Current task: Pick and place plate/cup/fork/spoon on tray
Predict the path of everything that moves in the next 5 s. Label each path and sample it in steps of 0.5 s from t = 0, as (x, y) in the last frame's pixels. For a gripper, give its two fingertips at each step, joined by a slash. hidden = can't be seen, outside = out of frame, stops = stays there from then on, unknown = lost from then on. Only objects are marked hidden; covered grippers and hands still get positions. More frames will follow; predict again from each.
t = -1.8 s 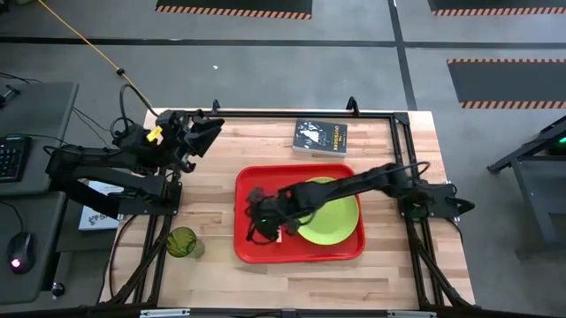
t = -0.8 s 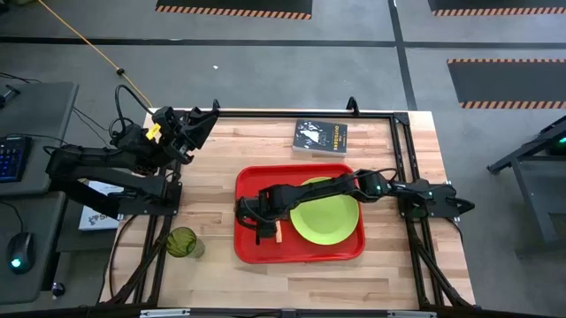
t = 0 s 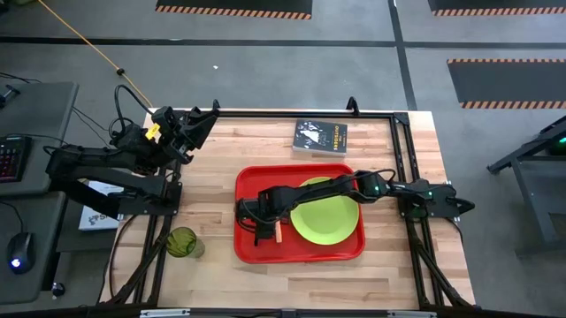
robot's left gripper: (219, 111)/(216, 116) (219, 111)/(216, 117) (219, 111)/(216, 117) (219, 110)/(217, 118) (219, 112)/(218, 120) (219, 112)/(218, 120) (224, 116)/(224, 123) (232, 122)/(230, 128) (230, 134)/(230, 136) (224, 136)/(224, 136) (202, 133)/(202, 133)
robot's right gripper: (258, 219)/(257, 219) (257, 216)/(252, 215) (264, 212)/(259, 208) (298, 212)/(298, 212) (327, 211)/(327, 211) (342, 188)/(342, 188) (357, 170)/(357, 170) (358, 167)/(358, 167) (358, 157)/(358, 157) stops

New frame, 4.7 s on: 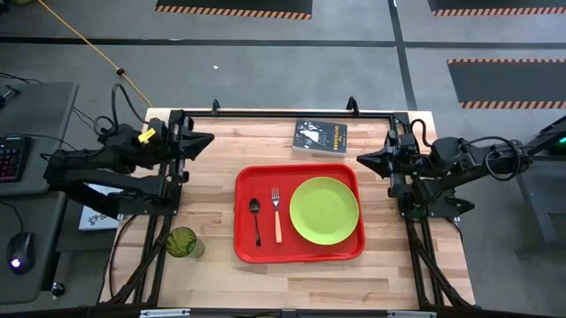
green translucent cup: (184, 243) (184, 243) (184, 243) (184, 243) (184, 243) (184, 243) (184, 243) (188, 245) (209, 226) (246, 174) (254, 176)
robot's left gripper: (215, 135)/(215, 136) (199, 133)/(199, 133) (206, 142)/(206, 142) (216, 147)/(216, 147) (201, 190)/(200, 199) (191, 216)/(186, 234) (192, 223)/(188, 239) (191, 228)/(191, 231) (211, 211)/(211, 212) (246, 160)/(246, 160) (253, 166)/(253, 166)

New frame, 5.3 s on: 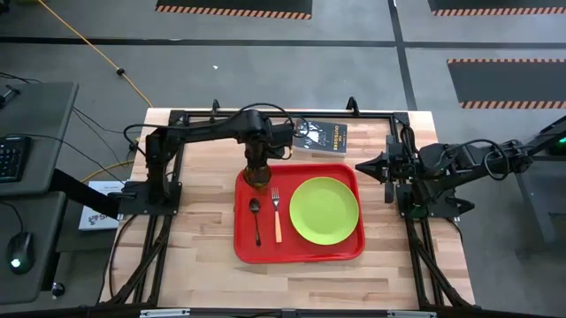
robot's left gripper: (258, 164)/(258, 164) (257, 164)/(257, 164) (257, 166)/(257, 166) (256, 165)/(256, 168) (259, 156)/(260, 167) (275, 135)/(277, 146) (267, 137)/(268, 144) (254, 146)/(254, 146) (249, 146)/(249, 146) (230, 151)/(230, 151) (220, 164)/(220, 164)

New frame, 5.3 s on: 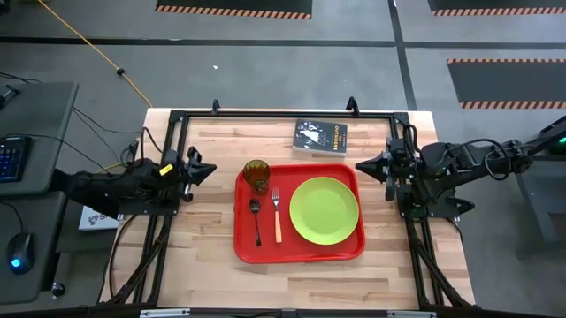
robot's right gripper: (356, 166)/(356, 166) (370, 164)/(370, 164) (383, 169)/(383, 169) (380, 177)/(380, 177) (365, 184)/(365, 184) (358, 185)/(358, 185) (356, 183)/(356, 183) (356, 176)/(356, 176) stops

